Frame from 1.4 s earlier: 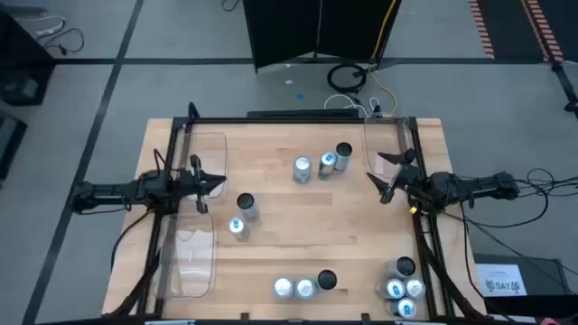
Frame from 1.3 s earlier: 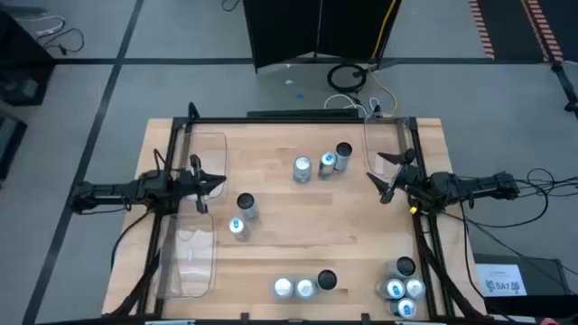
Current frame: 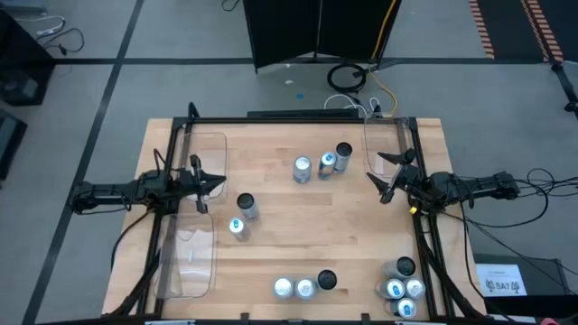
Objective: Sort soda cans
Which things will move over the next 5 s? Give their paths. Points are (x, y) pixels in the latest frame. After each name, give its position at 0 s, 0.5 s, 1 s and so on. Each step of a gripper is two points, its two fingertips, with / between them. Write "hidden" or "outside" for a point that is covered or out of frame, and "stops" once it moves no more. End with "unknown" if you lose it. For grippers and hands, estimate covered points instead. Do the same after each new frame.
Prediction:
clear plastic bin: (387, 150) (387, 150) (387, 150) (387, 150) (387, 150) (387, 150) (387, 150) (387, 150) (389, 149) (394, 148) (396, 136)
robot's right gripper: (366, 172)/(377, 154) (367, 172)/(377, 154) (383, 154)/(389, 142) (378, 144)/(390, 132) (364, 125)/(385, 120) (377, 148)/(399, 148) (366, 157)/(385, 157) (365, 165)/(383, 163) (372, 173)/(375, 173) (373, 170)/(373, 170) (376, 150)/(376, 150)

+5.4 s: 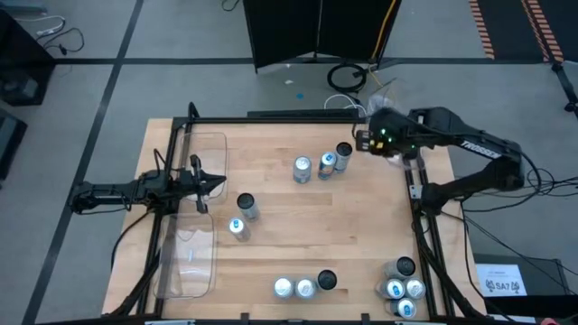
clear plastic bin: (397, 125) (386, 164) (377, 191) (370, 197) (361, 200) (355, 204) stops
robot's left gripper: (227, 179)/(227, 180) (227, 179)/(227, 180) (227, 179)/(227, 180) (227, 179)/(227, 180) (227, 179)/(227, 180) (227, 179)/(227, 180) (227, 179)/(227, 180) (227, 179)/(227, 180) (226, 178)/(226, 179) (221, 168)/(221, 168) (204, 146)/(203, 148)
robot's right gripper: (368, 153)/(368, 153) (357, 209)/(357, 209) (344, 221)/(344, 221) (336, 222)/(336, 222) (332, 224)/(333, 224) (324, 225)/(329, 226) (318, 200)/(323, 200) (324, 172)/(328, 168) (323, 179)/(327, 175) (320, 176)/(325, 172) (321, 172)/(325, 168)

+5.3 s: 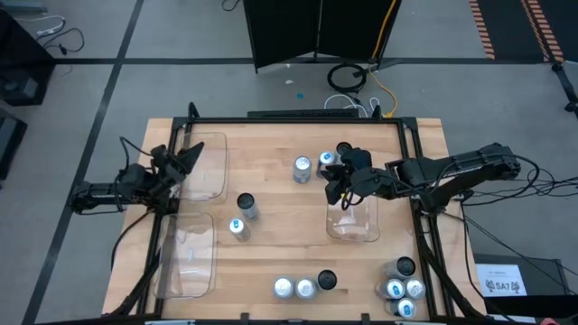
robot's left gripper: (206, 144)/(204, 147) (210, 148)/(209, 151) (211, 149)/(211, 154) (211, 147)/(210, 153) (212, 145)/(208, 152) (220, 178)/(235, 183) (209, 210)/(226, 210) (189, 236)/(210, 234) (164, 247)/(189, 249) (160, 243)/(184, 247) (163, 250)/(186, 255)
robot's right gripper: (321, 171)/(325, 167) (321, 172)/(325, 168) (321, 172)/(325, 168) (321, 174)/(325, 169) (321, 176)/(325, 171) (326, 184)/(330, 179) (334, 187)/(337, 182) stops

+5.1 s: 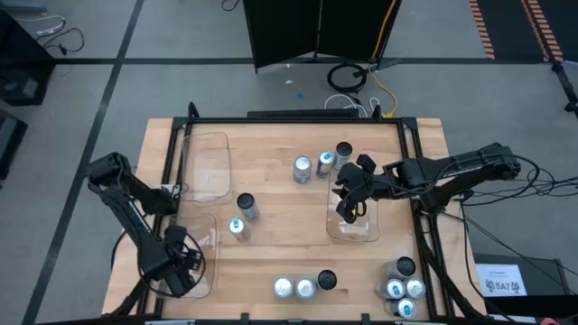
clear plastic bin: (188, 255) (192, 256) (195, 261) (197, 265) (197, 266) (197, 266) (197, 266) (194, 272) (188, 282) (182, 278) (207, 249)
robot's left gripper: (164, 251)/(185, 256) (169, 255)/(179, 257) (170, 261)/(175, 262) (171, 268)/(176, 269) (168, 269)/(173, 270) (168, 268)/(173, 269) (170, 263)/(178, 264) (176, 265)/(177, 265) (171, 273)/(171, 273) (157, 265)/(157, 265) (191, 235)/(191, 235)
robot's right gripper: (332, 190)/(335, 184) (332, 190)/(335, 184) (332, 190)/(335, 184) (332, 190)/(335, 184) (332, 190)/(335, 184) (332, 190)/(335, 185) (327, 189)/(330, 184) (319, 187)/(322, 183) (319, 190)/(322, 186) (325, 203)/(328, 198) (354, 192)/(356, 189)

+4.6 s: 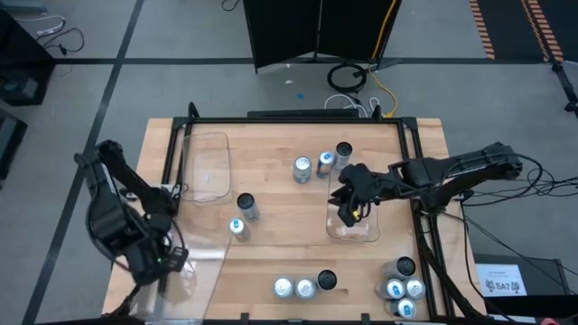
clear plastic bin: (181, 277) (213, 242) (259, 203) (291, 197) (299, 203) (299, 205) (298, 206) (300, 206) stops
robot's left gripper: (161, 262)/(161, 262) (197, 230)/(197, 230) (249, 192)/(249, 192) (274, 191)/(274, 191) (277, 200)/(277, 200) (280, 202)/(280, 202) (274, 202)/(274, 202) (274, 202)/(274, 202) (278, 197)/(278, 197) (282, 193)/(282, 193) (281, 203)/(282, 203)
robot's right gripper: (330, 200)/(332, 195) (356, 193)/(358, 190) (368, 194)/(370, 191) (370, 197)/(372, 194) (372, 202)/(374, 198) stops

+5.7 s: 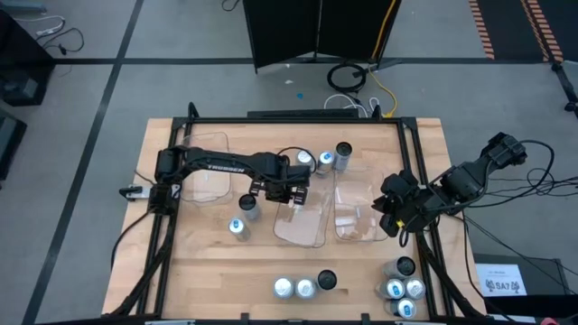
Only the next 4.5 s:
robot's left gripper: (280, 200)/(282, 201) (278, 195)/(284, 197) (276, 182)/(282, 184) (236, 162)/(242, 165) (201, 170)/(208, 171) (189, 174)/(195, 174) (183, 170)/(190, 170) (180, 168)/(186, 168) (181, 172)/(187, 172) (191, 170)/(191, 170)
robot's right gripper: (371, 206)/(373, 203) (371, 206)/(373, 203) (370, 207)/(372, 203) (366, 210)/(368, 207) (360, 215)/(362, 212) (355, 213)/(357, 210) (345, 220)/(347, 218) (344, 226)/(347, 223) stops

